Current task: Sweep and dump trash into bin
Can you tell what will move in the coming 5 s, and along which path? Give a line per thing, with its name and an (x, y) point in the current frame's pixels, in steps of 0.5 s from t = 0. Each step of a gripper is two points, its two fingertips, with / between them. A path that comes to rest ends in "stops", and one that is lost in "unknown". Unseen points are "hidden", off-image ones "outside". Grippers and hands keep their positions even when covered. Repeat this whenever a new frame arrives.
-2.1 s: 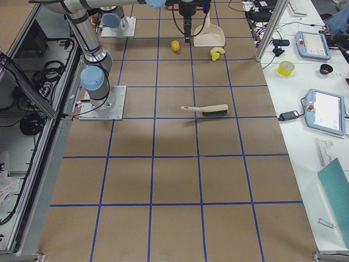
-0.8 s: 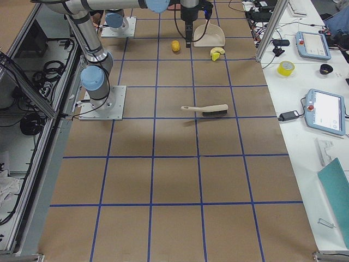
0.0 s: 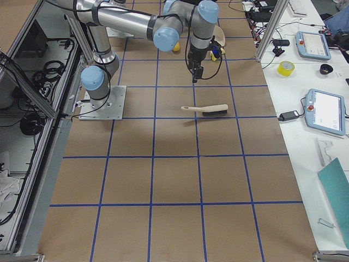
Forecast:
beige hand brush with black bristles: (209, 110) (209, 110) (209, 110) (209, 110) (209, 110) (209, 110) (209, 110) (208, 100) (208, 86) (207, 71) (206, 62)
robot's left gripper: (211, 9)/(201, 11) (213, 15)/(202, 16) (212, 18)/(202, 19) (209, 19)/(204, 20) stops
robot's right gripper: (190, 69)/(194, 82) (191, 95)/(195, 108) (188, 102)/(190, 115) (186, 100)/(189, 112) (185, 106)/(187, 115) (186, 108)/(187, 116) (187, 110)/(187, 114) (188, 108)/(189, 112) (191, 93)/(192, 97) (186, 70)/(187, 72) (184, 58)/(185, 60)

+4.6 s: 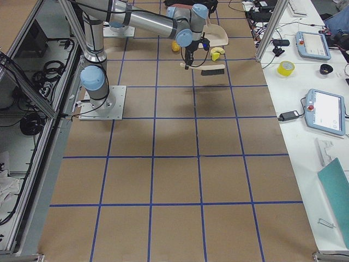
beige hand brush with black bristles: (207, 69) (206, 61) (206, 54) (207, 46) (208, 39) (210, 35) (212, 38) (214, 41) (212, 40) (207, 37) (202, 35)
yellow and green sponge: (215, 56) hidden hidden hidden hidden (214, 30) (214, 31) (213, 32) (212, 32) stops
pale yellow curved food piece: (218, 51) (218, 51) (218, 50) (219, 48) (220, 45) (221, 44) (221, 44) (220, 45) (218, 44) (214, 42) (210, 41)
robot's right gripper: (186, 67)/(186, 70) (184, 57)/(184, 59) (186, 49)/(185, 51) (182, 30)/(182, 33) (181, 25)/(181, 28) (192, 35)/(193, 37) (202, 43)/(203, 46) (200, 43)/(201, 46) (192, 37)/(193, 40) (186, 29)/(186, 32) (182, 28)/(182, 31)

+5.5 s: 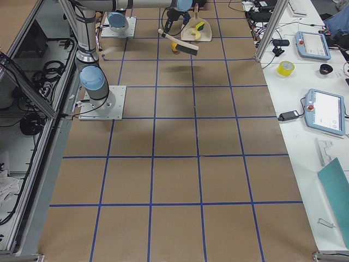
beige hand brush with black bristles: (182, 46) (177, 44) (172, 43) (172, 40) (177, 37) (183, 33) (193, 48) (202, 62) (207, 82) (213, 103) (214, 112)
beige dustpan: (196, 29) (190, 29) (183, 29) (181, 29) (182, 27) (183, 25) hidden hidden hidden hidden hidden
yellow and green sponge: (200, 26) (193, 26) (186, 26) (182, 25) (183, 24) (184, 22) hidden hidden hidden hidden hidden
pale yellow curved food piece: (196, 34) (189, 34) (181, 34) (177, 33) (177, 29) (176, 26) hidden hidden hidden hidden hidden
orange potato-shaped lump: (176, 46) (176, 44) (177, 42) (180, 38) (185, 32) (190, 26) hidden hidden hidden hidden hidden
robot's left gripper: (198, 13)/(194, 13) (187, 12)/(183, 12) (181, 13)/(177, 13) (180, 13)/(176, 13) (181, 12)/(177, 12) (183, 9)/(179, 9) (185, 5)/(181, 5) outside outside outside outside
robot's right gripper: (164, 35)/(163, 37) (145, 36)/(143, 38) (147, 37)/(146, 38) (159, 28)/(158, 30) (161, 25)/(160, 28) (165, 30)/(165, 33) (174, 40)/(175, 42) (181, 55)/(182, 58) (192, 86)/(192, 90) (193, 107)/(193, 111) (191, 110)/(192, 114)

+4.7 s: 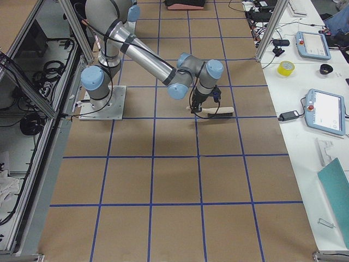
beige dustpan: hidden hidden hidden hidden hidden hidden hidden (212, 28) (210, 30) (208, 32) (207, 34)
robot's left gripper: outside outside outside outside outside outside outside (208, 12)/(204, 12) (207, 18)/(203, 18) (206, 19)/(202, 19) (209, 14)/(200, 15)
robot's right gripper: (192, 109)/(192, 113) (191, 109)/(192, 115) (193, 103)/(194, 116) (191, 78)/(193, 91) (186, 42)/(189, 52) (180, 24)/(182, 35) (179, 25)/(181, 35) stops

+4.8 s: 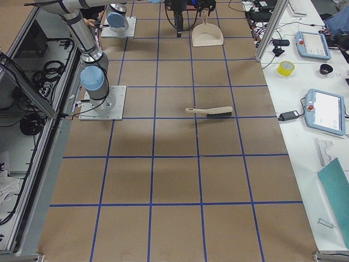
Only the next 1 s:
robot's left gripper: (207, 17)/(201, 17) (206, 6)/(198, 9) outside

